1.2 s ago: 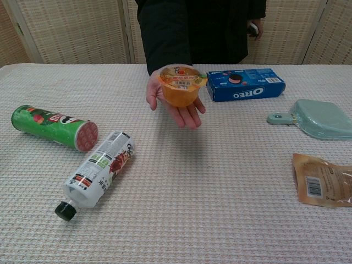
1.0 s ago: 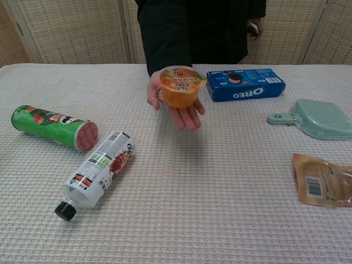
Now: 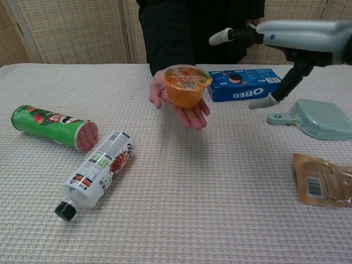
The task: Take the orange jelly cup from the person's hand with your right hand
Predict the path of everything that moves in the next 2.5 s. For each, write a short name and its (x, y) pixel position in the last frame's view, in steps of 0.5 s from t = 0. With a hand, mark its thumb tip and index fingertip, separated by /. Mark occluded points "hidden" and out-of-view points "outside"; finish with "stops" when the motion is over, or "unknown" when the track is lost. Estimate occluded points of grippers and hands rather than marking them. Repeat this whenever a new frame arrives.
orange jelly cup: (186, 85) (186, 84) (186, 80) (247, 71) (268, 98) (242, 118)
five-fingered robot hand: (250, 106)/(211, 42) (196, 108)/(159, 55) (184, 95)/(158, 64) (243, 84)/(219, 57) (262, 109)/(242, 86) (261, 129)/(228, 89)
human hand on the left: (158, 107)/(188, 127) (158, 107)/(188, 126) (153, 107)/(188, 121) (149, 107)/(186, 122) stops

